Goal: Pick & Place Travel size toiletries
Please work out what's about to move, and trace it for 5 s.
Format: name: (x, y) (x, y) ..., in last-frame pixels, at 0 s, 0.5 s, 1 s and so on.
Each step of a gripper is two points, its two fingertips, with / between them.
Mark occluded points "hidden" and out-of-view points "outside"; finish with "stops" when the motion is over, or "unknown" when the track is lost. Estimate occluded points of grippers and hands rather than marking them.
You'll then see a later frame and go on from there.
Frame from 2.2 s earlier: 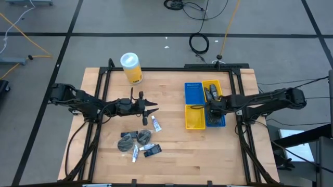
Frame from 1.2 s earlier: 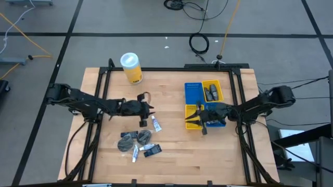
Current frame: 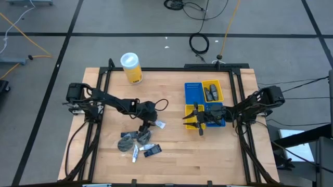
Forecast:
white toothpaste tube with purple cap: (158, 123) (165, 117) (169, 116) (169, 117) (169, 119) (168, 119) (169, 118) (170, 116) hidden hidden hidden
robot's left gripper: (156, 120)/(154, 126) (161, 119)/(161, 120) (167, 114)/(167, 117) (165, 114)/(165, 116) (165, 116)/(164, 124) (165, 116)/(165, 117) (168, 116)/(167, 118) (170, 115)/(170, 116) (169, 111)/(169, 116) (157, 98)/(160, 105) (157, 98)/(160, 105)
robot's right gripper: (183, 123)/(182, 119) (182, 122)/(182, 118) (172, 120)/(172, 111) (169, 120)/(169, 111) (169, 123)/(169, 114) (169, 122)/(169, 114) (169, 119)/(170, 112) (169, 118)/(169, 113) (169, 115)/(169, 114) (181, 93)/(182, 93) (193, 88)/(194, 87)

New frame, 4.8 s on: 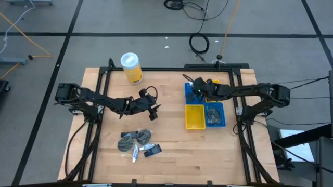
dark round item in plastic wrap: (144, 137) (144, 137) (144, 137) (144, 137) (144, 137) (144, 137) (145, 136) (145, 132) (148, 129) (154, 130) (161, 131)
robot's left gripper: (158, 98)/(161, 105) (157, 98)/(160, 105) (157, 98)/(160, 105) (157, 98)/(160, 105) (155, 103)/(158, 110) (143, 126)/(145, 134) (143, 141)/(142, 149) (144, 136)/(143, 140) (150, 134)/(150, 134) (163, 133)/(163, 133) (164, 132)/(164, 133)
robot's right gripper: (192, 88)/(192, 87) (192, 90)/(193, 90) (194, 91)/(195, 91) (189, 88)/(192, 87) (175, 103)/(176, 99) (175, 116)/(175, 112) (176, 123)/(176, 119) (176, 122)/(176, 118) (176, 126)/(175, 121) (172, 138)/(170, 130) (165, 134)/(165, 133)

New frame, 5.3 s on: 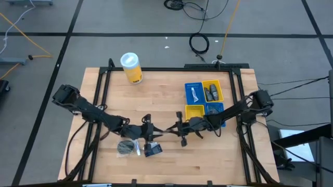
dark round item in plastic wrap: (164, 132) (180, 121) (204, 111) (214, 111) stops
robot's left gripper: (163, 132)/(163, 135) (148, 121)/(149, 125) (148, 119)/(149, 122) (148, 119)/(150, 122) (148, 119)/(150, 122) (148, 118)/(150, 122) (149, 118)/(150, 121) (149, 118)/(151, 121) (149, 118)/(151, 121) (156, 120)/(158, 124) (162, 127)/(163, 131)
robot's right gripper: (166, 131)/(166, 130) (179, 120)/(179, 119) (207, 108)/(207, 107) (213, 111)/(214, 110) (214, 114)/(216, 113) (214, 114)/(218, 111) (217, 113)/(219, 111) (214, 116)/(214, 116) (203, 108)/(203, 108) (191, 130)/(191, 130) (186, 134)/(186, 134)

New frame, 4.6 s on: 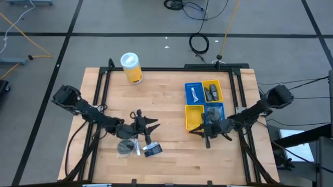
dark round item in plastic wrap: (125, 148) (125, 148) (125, 148) (126, 145) (150, 140) (159, 140) (166, 142) (170, 143) stops
dark navy tube: (130, 135) hidden hidden hidden (155, 128) (159, 129) (164, 129) (167, 130) (170, 128) (183, 122) (200, 115)
robot's left gripper: (159, 120)/(160, 124) (157, 127)/(157, 132) (129, 132)/(131, 139) (129, 132)/(130, 139) (152, 130)/(152, 131) (163, 127)/(163, 128) (165, 130)/(164, 131) (166, 130)/(166, 132) (168, 125)/(167, 132) (163, 114)/(166, 124) (163, 114)/(165, 123)
robot's right gripper: (189, 132)/(189, 132) (186, 134)/(186, 134) (186, 134)/(186, 134) (186, 134)/(186, 134) (186, 133)/(186, 133) (181, 133)/(180, 126) (173, 132)/(171, 127) (169, 131)/(168, 129) (170, 131)/(170, 131) (193, 118)/(193, 118) (202, 115)/(202, 115)

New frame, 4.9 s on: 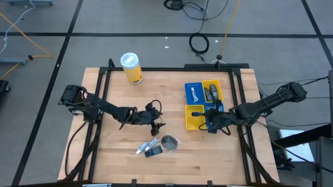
white toothpaste tube: (143, 148) (143, 148) (143, 148) (143, 148) (143, 148) (143, 148) (143, 148) (143, 148) (143, 148) (141, 147) (135, 147)
robot's left gripper: (163, 114)/(165, 124) (163, 114)/(165, 123) (163, 114)/(165, 123) (163, 114)/(165, 123) (163, 114)/(165, 123) (163, 115)/(165, 124) (164, 122)/(165, 132) (150, 122)/(152, 132) (154, 130)/(156, 139) (156, 136)/(158, 144) (157, 140)/(157, 140)
robot's right gripper: (202, 114)/(202, 114) (201, 115)/(201, 115) (201, 113)/(201, 113) (199, 117)/(199, 117) (193, 111)/(193, 108) (187, 119)/(187, 113) (180, 144)/(178, 139) (174, 139)/(174, 133) stops

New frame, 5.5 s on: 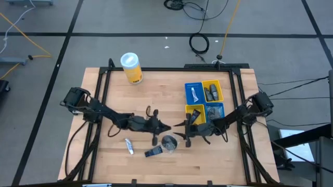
robot's left gripper: (171, 129)/(171, 129) (175, 126)/(175, 126) (175, 127)/(175, 128) (169, 124)/(169, 132) (161, 120)/(163, 127) (162, 119)/(164, 126) (162, 120)/(164, 126) (162, 120)/(164, 126) (163, 126)/(164, 133) (164, 137)/(163, 141) (165, 137)/(165, 139)
robot's right gripper: (173, 133)/(173, 127) (169, 133)/(169, 124) (166, 132)/(166, 129) (173, 115)/(173, 114) (190, 90)/(191, 89) (190, 91)/(191, 90) (187, 90)/(190, 86) (176, 109)/(177, 104) (177, 148)/(175, 143) (175, 147)/(171, 141) (171, 140)/(170, 137)

